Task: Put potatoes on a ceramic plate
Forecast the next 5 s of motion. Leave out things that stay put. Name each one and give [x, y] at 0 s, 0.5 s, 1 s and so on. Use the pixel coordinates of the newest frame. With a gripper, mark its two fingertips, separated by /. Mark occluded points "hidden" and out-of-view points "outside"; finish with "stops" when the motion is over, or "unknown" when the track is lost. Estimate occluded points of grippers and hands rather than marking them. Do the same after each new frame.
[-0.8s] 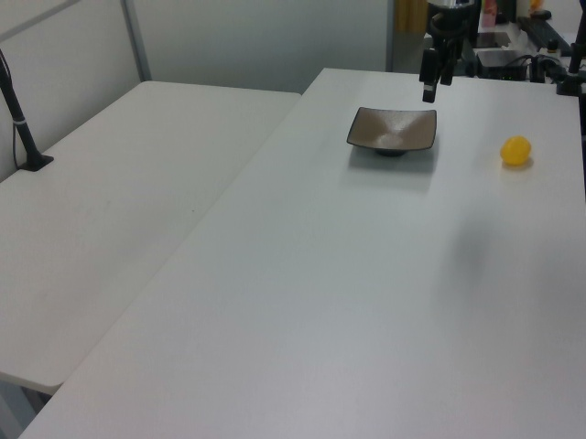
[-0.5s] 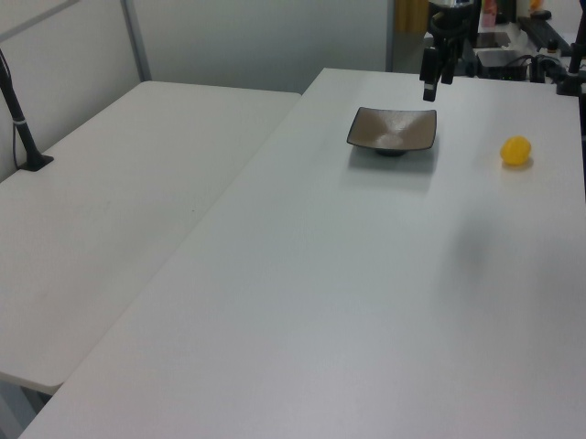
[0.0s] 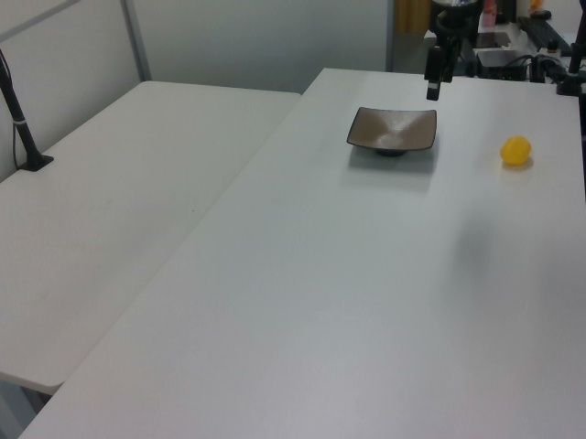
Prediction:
yellow potato: [516, 151] [516, 151] [516, 151] [516, 151] [516, 151] [516, 151] [513, 147] [488, 127] [441, 117] [385, 115] [392, 125]
gripper: [446, 84]/[433, 101] [468, 89]/[473, 106] [490, 88]/[513, 101] [503, 110]/[532, 123] [502, 133]/[532, 143] [505, 147]/[535, 154] [509, 151]/[531, 156] [484, 128]/[502, 137] [440, 101]/[442, 113] [413, 111]/[405, 126] [417, 108]/[406, 122]

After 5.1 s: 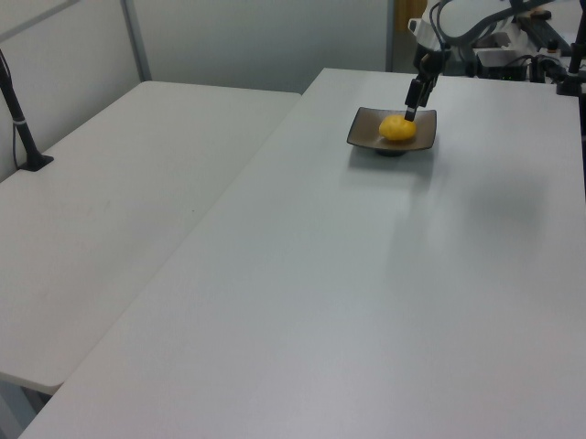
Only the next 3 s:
gripper: [422, 107]/[410, 121] [428, 108]/[410, 117] [424, 126]/[404, 145] [428, 119]/[413, 139] [431, 109]/[417, 128] [433, 105]/[420, 121] unknown

